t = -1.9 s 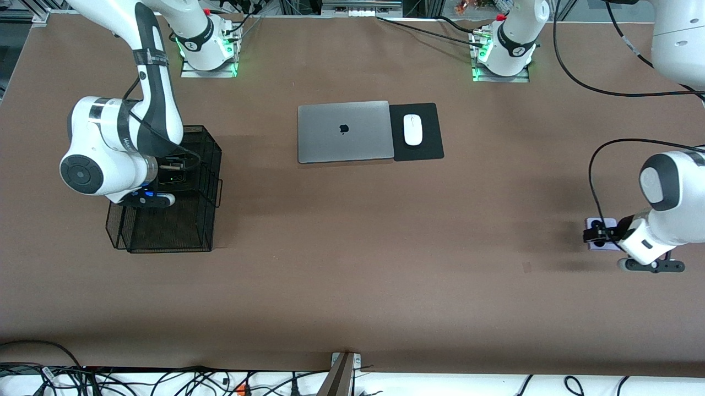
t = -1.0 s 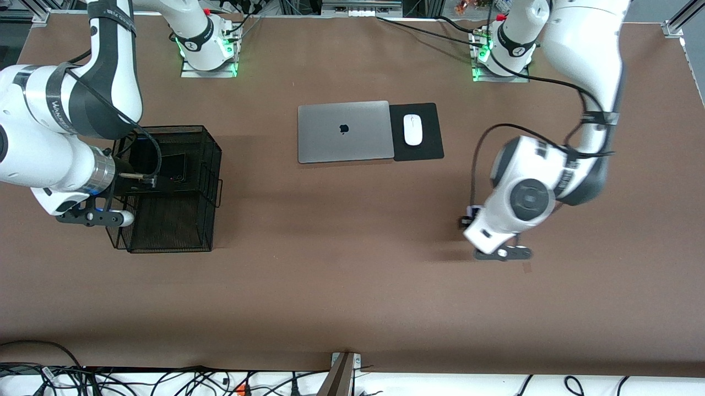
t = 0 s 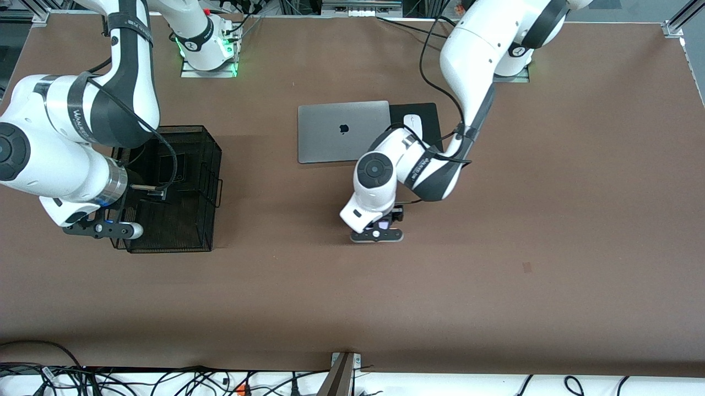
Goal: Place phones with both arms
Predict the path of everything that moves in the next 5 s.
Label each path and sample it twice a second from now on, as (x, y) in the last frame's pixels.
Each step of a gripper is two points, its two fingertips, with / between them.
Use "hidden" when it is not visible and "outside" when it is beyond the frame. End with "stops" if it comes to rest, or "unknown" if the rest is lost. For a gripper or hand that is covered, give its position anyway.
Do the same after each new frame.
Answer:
lilac folded phone: (379, 219) hidden hidden hidden hidden (349, 220) hidden hidden hidden hidden hidden
robot's left gripper: (361, 221)/(387, 221) (337, 221)/(363, 222) (336, 225)/(361, 222) (335, 226)/(363, 220) (369, 220)/(401, 216) (469, 225)/(507, 225) (563, 209)/(607, 215) (602, 179)/(651, 186) (585, 160)/(633, 168) (582, 138)/(631, 147) (584, 128)/(634, 136)
robot's right gripper: (139, 198)/(177, 202) (139, 198)/(177, 202) (140, 198)/(177, 201) (141, 198)/(178, 202) (178, 201)/(215, 205) (280, 215)/(314, 216) (328, 222)/(358, 220) (334, 221)/(363, 219) (336, 221)/(364, 219) (337, 222)/(362, 220) (334, 224)/(358, 222)

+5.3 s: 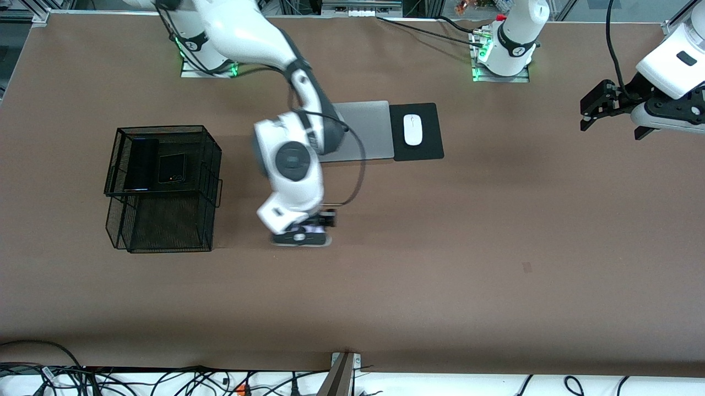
lilac folded phone: (313, 221) (179, 217) (150, 228) (161, 223) stops
robot's right gripper: (295, 226)/(323, 227) (152, 218)/(185, 218) (135, 227)/(165, 227) (155, 223)/(181, 223) (155, 220)/(181, 220) (142, 226)/(174, 225) (100, 196)/(136, 195) (99, 182)/(135, 185) (92, 182)/(128, 185) (77, 178)/(115, 181) (80, 179)/(118, 181)

